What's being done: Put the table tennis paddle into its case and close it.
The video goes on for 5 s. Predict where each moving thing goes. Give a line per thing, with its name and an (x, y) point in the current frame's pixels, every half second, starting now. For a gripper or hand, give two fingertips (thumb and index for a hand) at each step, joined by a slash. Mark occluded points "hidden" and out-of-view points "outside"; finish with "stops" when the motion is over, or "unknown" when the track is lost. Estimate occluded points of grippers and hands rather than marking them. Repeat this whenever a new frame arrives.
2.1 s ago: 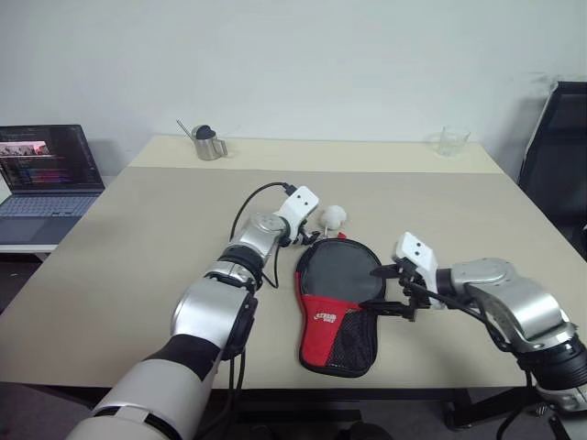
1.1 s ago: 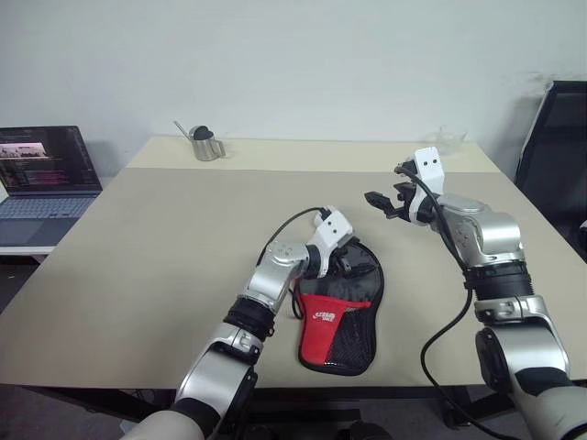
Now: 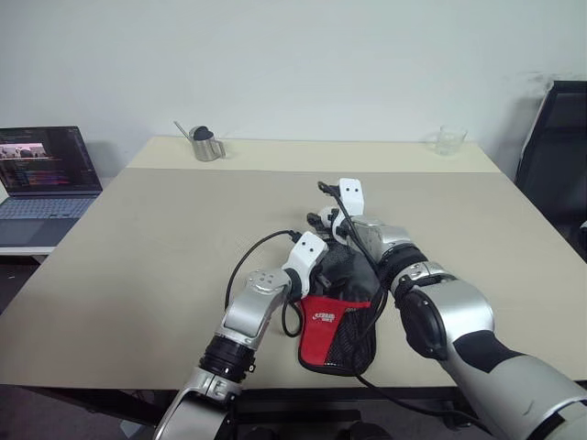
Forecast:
left gripper: (339, 268)/(348, 281) (337, 271)/(345, 285) (335, 272)/(343, 286) (334, 272)/(342, 286) (333, 272)/(341, 286) (334, 272)/(342, 285) (316, 262)/(326, 285) (294, 251)/(305, 286) (295, 250)/(303, 286) (293, 253)/(301, 289) (293, 257)/(301, 294)
right gripper: (325, 213)/(307, 217) (309, 226)/(297, 229) (310, 228)/(305, 230) (305, 229)/(300, 231) (303, 227)/(297, 229) (307, 217)/(299, 217) (358, 235)/(341, 246) (421, 266)/(401, 288) (392, 304)/(378, 331) (375, 331)/(360, 356) (366, 335)/(357, 349)

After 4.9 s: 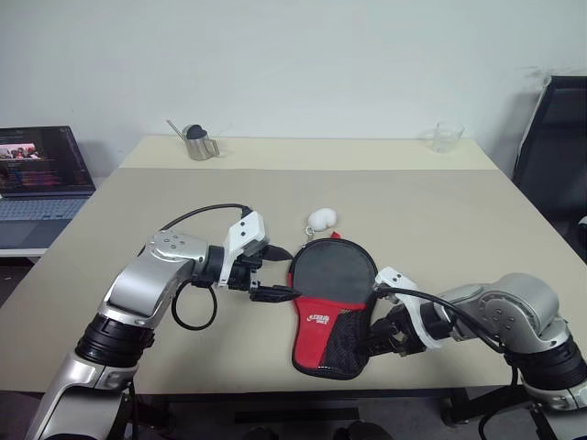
red and black paddle case: (333, 307) (336, 303) (338, 323) (336, 328) (339, 328) (339, 328) (334, 327) (332, 327) (332, 327) (336, 327) (344, 326)
white plush zipper charm: (322, 219) (323, 220) (320, 225) (320, 225) (322, 225) (322, 225) (315, 224) (312, 225) (312, 225) (327, 220) (349, 218)
left gripper: (293, 258)/(302, 294) (292, 257)/(300, 293) (289, 254)/(298, 290) (288, 254)/(297, 290) (325, 243)/(338, 277) (336, 257)/(351, 288) (330, 267)/(345, 294) (316, 274)/(329, 298) (313, 276)/(326, 298) (317, 276)/(330, 299) (324, 275)/(337, 298)
right gripper: (365, 335)/(355, 350) (369, 335)/(365, 342) (371, 356)/(367, 363) (361, 342)/(353, 361) (392, 272)/(384, 302) (356, 221)/(340, 232) (324, 220)/(307, 224) (305, 235)/(294, 239) (298, 240)/(293, 243) (319, 232)/(316, 235) (347, 230)/(343, 233)
human hand on the left: outside outside outside outside outside outside outside outside outside (1, 201)/(10, 207) (11, 206)/(41, 215)

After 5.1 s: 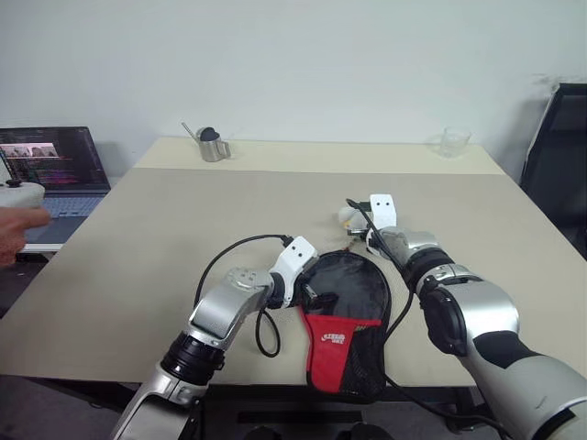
red and black paddle case: (346, 325) (359, 324) stops
white plush zipper charm: (353, 218) (378, 223) (405, 240) (414, 254) (418, 266) (417, 266) stops
left gripper: (326, 275)/(338, 298) (335, 279)/(348, 302) (337, 280)/(350, 302) (338, 277)/(352, 300) (338, 277)/(353, 300) (339, 277)/(353, 300) (339, 276)/(353, 299) (338, 276)/(352, 299) (352, 262)/(370, 291) (376, 276)/(391, 300) (379, 275)/(393, 297)
right gripper: (352, 230)/(349, 233) (377, 234)/(373, 237) (406, 252)/(404, 258) (412, 263)/(409, 269) (418, 274)/(413, 288) (419, 264)/(413, 291) (415, 254)/(410, 284) (414, 251)/(412, 280) (410, 253)/(412, 278) (408, 253)/(410, 277) (408, 260)/(412, 271)
human hand on the left: (14, 207)/(49, 216) (14, 253)/(51, 261) outside outside outside outside outside outside outside outside outside

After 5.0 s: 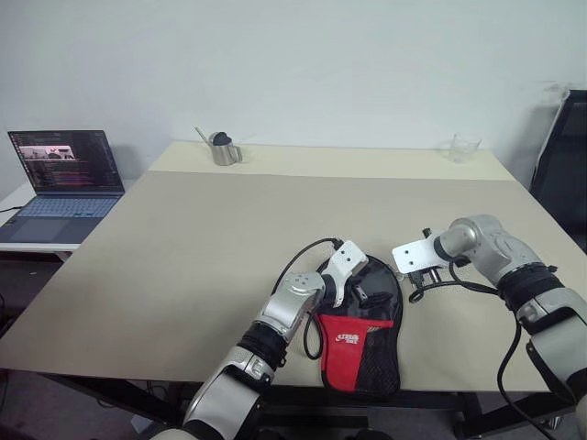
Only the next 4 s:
red and black paddle case: (358, 324) (360, 326) (361, 326) (363, 327) (365, 331) (361, 332) (363, 336) (358, 335) (354, 335)
white plush zipper charm: (414, 264) (431, 283) (448, 315) (451, 362) (451, 398) (450, 430) hidden hidden hidden
left gripper: (379, 275)/(393, 297) (382, 277)/(395, 298) (382, 280)/(394, 301) (383, 280)/(396, 302) (383, 280)/(396, 302) (379, 280)/(392, 302) (379, 285)/(392, 307) (372, 282)/(385, 304) (360, 273)/(374, 299)
right gripper: (408, 260)/(412, 271) (426, 279)/(430, 290) (442, 311)/(448, 322) (448, 355)/(454, 366) (449, 390)/(457, 401) (448, 422)/(455, 434) (452, 434)/(460, 438) (425, 361)/(445, 393) (406, 293)/(423, 337)

